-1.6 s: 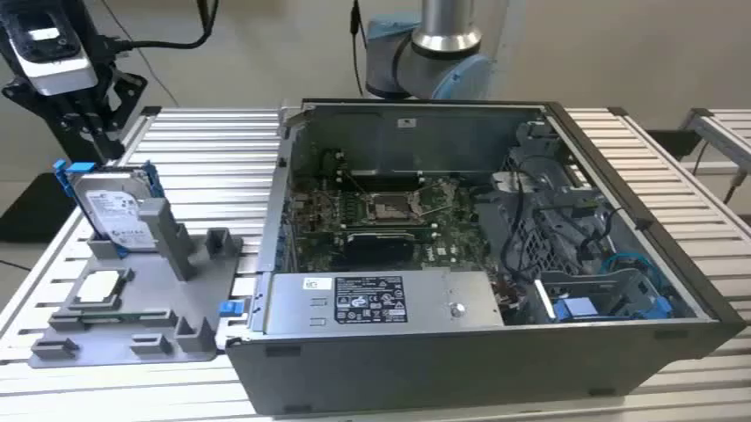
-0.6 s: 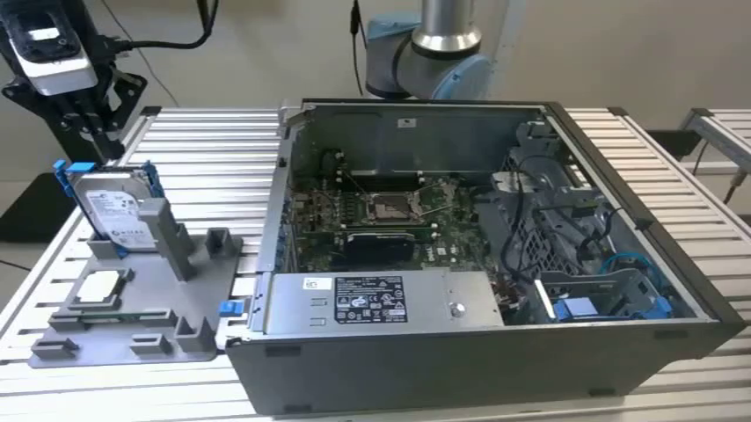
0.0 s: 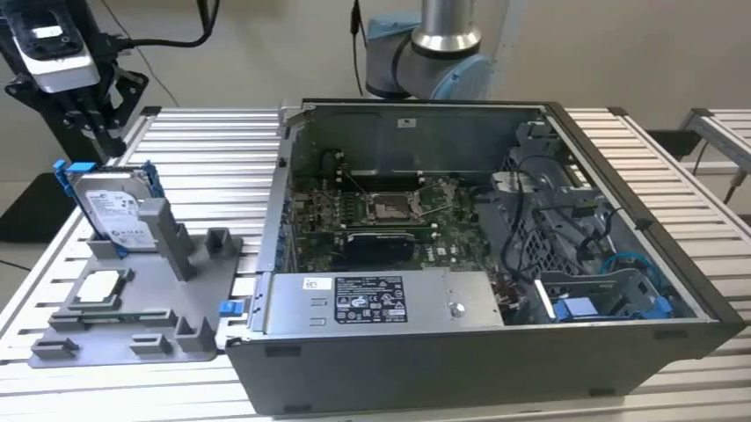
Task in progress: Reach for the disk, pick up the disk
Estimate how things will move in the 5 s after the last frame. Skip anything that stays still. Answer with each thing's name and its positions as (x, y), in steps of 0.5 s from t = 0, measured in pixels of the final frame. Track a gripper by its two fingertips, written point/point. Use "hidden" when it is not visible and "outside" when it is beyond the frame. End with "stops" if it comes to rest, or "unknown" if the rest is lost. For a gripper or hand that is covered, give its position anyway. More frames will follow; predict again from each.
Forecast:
gripper: (128, 167)/(128, 167) (131, 157)/(131, 157) (115, 156)/(115, 156) (98, 158)/(98, 158) (89, 161)/(89, 161) (85, 165)/(85, 165) stops

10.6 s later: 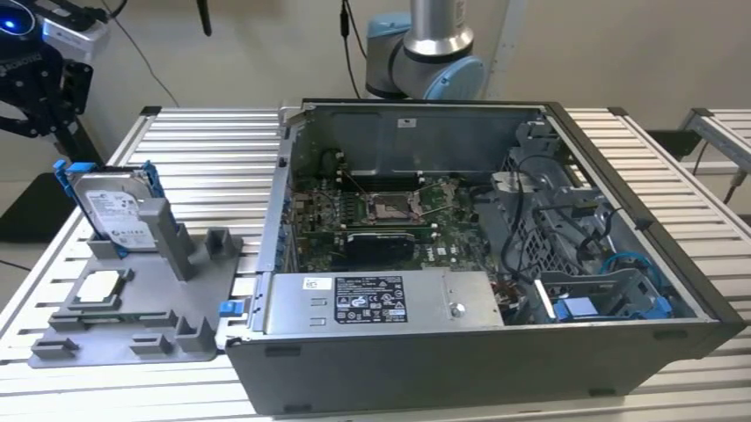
gripper: (83, 168)/(83, 168) (84, 169)/(84, 169) (84, 169)/(84, 169) (84, 170)/(84, 170) (83, 170)/(83, 170) (83, 171)/(83, 171) (83, 171)/(83, 171) (92, 141)/(63, 187) (98, 142)/(71, 187) (101, 147)/(74, 192) (103, 153)/(77, 198)

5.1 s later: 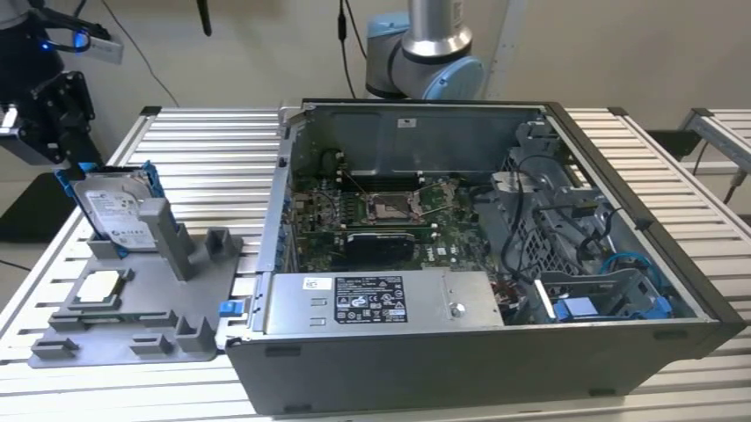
gripper: (103, 154)/(78, 199) (106, 159)/(81, 204) (109, 164)/(85, 210) (112, 170)/(89, 215) (115, 174)/(92, 220) (118, 179)/(96, 224) (120, 184)/(99, 229) (122, 186)/(101, 231) (122, 187)/(102, 232) (117, 215)/(117, 215) (117, 215)/(117, 215)

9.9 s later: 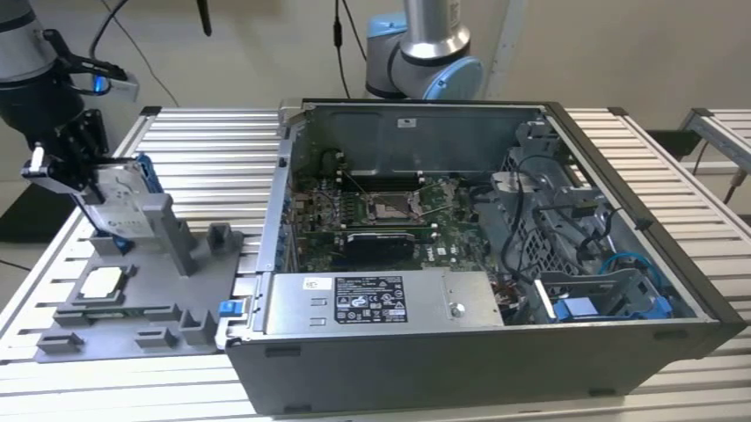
hard disk in blue caddy: (117, 199) (117, 198) (116, 197) (115, 194) (114, 191) (114, 189) (113, 186) (111, 182) (109, 177) (107, 173) (105, 168)
gripper: (111, 207)/(111, 207) (111, 207)/(111, 207) (109, 205)/(109, 205) (108, 202)/(108, 202) (107, 200)/(107, 200) (105, 198)/(105, 198) (103, 194)/(103, 194) (99, 189)/(99, 189) (97, 185)/(97, 185) (94, 181)/(94, 181) (91, 176)/(91, 176)

